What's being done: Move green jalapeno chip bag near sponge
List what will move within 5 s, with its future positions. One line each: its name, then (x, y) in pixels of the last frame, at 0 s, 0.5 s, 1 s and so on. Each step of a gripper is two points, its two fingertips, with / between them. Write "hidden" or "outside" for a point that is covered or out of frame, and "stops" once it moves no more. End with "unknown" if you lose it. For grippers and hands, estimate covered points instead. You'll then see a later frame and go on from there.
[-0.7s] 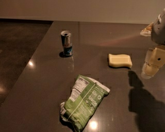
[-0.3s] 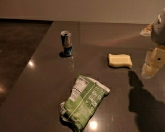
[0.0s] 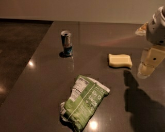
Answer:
green jalapeno chip bag: (83, 101) (83, 101) (83, 101) (83, 101) (83, 101) (83, 101) (82, 101) (81, 97) (80, 86) (83, 77) (85, 71)
robot gripper: (136, 33)/(141, 77) (119, 38)/(129, 81) (105, 47)/(120, 90) (93, 57)/(112, 100) (81, 67)/(104, 110) (72, 76)/(95, 115) (71, 83)/(87, 109) (74, 84)/(82, 97) (78, 75)/(81, 84) (81, 67)/(85, 75) (83, 61)/(86, 69)

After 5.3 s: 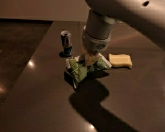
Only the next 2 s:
green jalapeno chip bag: (87, 67) (90, 64) (94, 63) (93, 63) (93, 62)
robot gripper: (85, 58)/(87, 65) (88, 55)/(90, 63) (91, 54)/(94, 62) (90, 51)/(95, 64) (87, 43)/(99, 72)

